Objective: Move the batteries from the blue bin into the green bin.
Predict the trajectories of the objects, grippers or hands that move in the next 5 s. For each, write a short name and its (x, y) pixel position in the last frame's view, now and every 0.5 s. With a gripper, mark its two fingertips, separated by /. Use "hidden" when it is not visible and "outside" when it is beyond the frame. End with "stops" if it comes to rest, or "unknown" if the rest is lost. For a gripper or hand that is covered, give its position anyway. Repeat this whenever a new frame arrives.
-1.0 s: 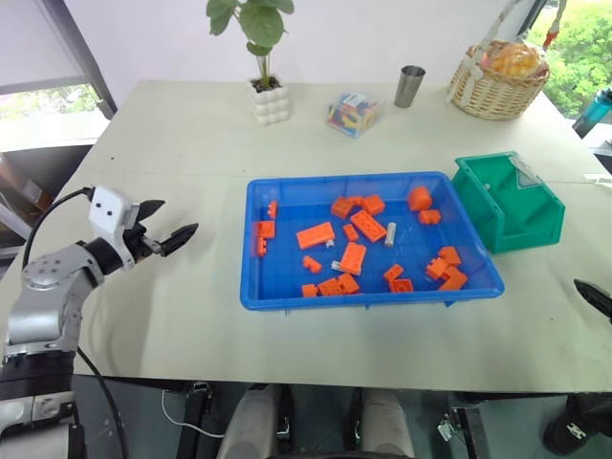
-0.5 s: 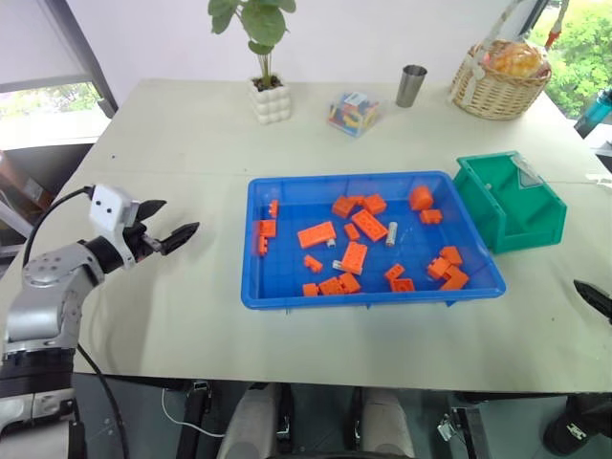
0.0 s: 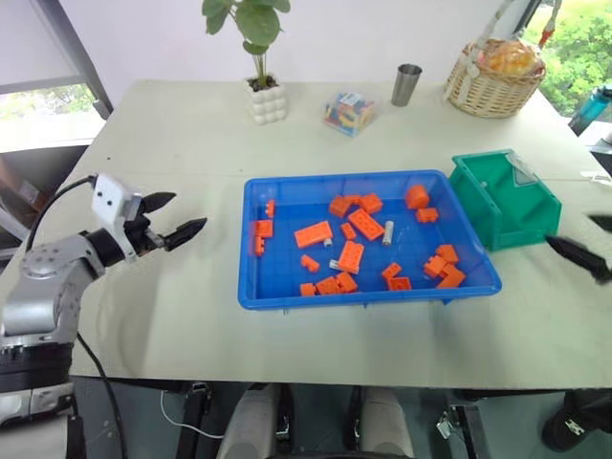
grey battery: (324, 235) (321, 235) (320, 236) (318, 236) hidden (368, 205) (471, 164) hidden hidden hidden hidden
long orange brick: (313, 234) (310, 234) (308, 235) (298, 237) (274, 247) (277, 253) stops
left gripper: (177, 194)/(208, 218) (216, 169)/(238, 209) (229, 190)/(247, 235) (237, 202)/(254, 250) (238, 199)/(254, 246) (242, 197)/(257, 244) (251, 196)/(264, 243) (258, 192)/(270, 240) stops
right gripper: (586, 215)/(544, 236) (402, 177)/(387, 219) (341, 203)/(338, 242) (295, 223)/(306, 248) (275, 228)/(281, 256) (357, 195)/(354, 223) (445, 149)/(431, 181) (407, 146)/(393, 189) (364, 186)/(364, 224) (352, 213)/(364, 241) (339, 240)/(364, 258)

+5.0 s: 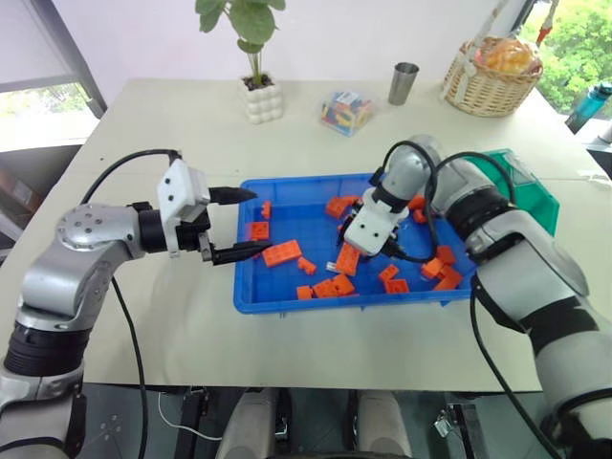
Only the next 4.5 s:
grey battery: (340, 269) (337, 269) (342, 269) (345, 267) (371, 242) (478, 169) (505, 202) hidden hidden hidden
grey battery: hidden (381, 232) (387, 234) hidden hidden (395, 236) (392, 235) (393, 234) (392, 233) (411, 201)
long orange brick: (348, 258) (291, 230) (283, 228) (286, 227) stops
small orange brick: (343, 285) (339, 284) (345, 285) (353, 287) (380, 290) stops
left gripper: (258, 195)/(274, 243) (259, 188)/(274, 237) (260, 189)/(275, 237) (276, 188)/(288, 236) (278, 187)/(290, 235) (278, 190)/(289, 239) (279, 186)/(291, 234) (290, 179)/(299, 229) (284, 184)/(295, 233) (283, 183)/(295, 232)
right gripper: (339, 240)/(364, 258) (288, 220)/(299, 239) (321, 194)/(321, 224) (345, 249)/(337, 270) (373, 237)/(369, 247) (477, 155)/(465, 165) (486, 133)/(454, 155) (396, 182)/(382, 220) (392, 214)/(382, 249) (413, 187)/(401, 216)

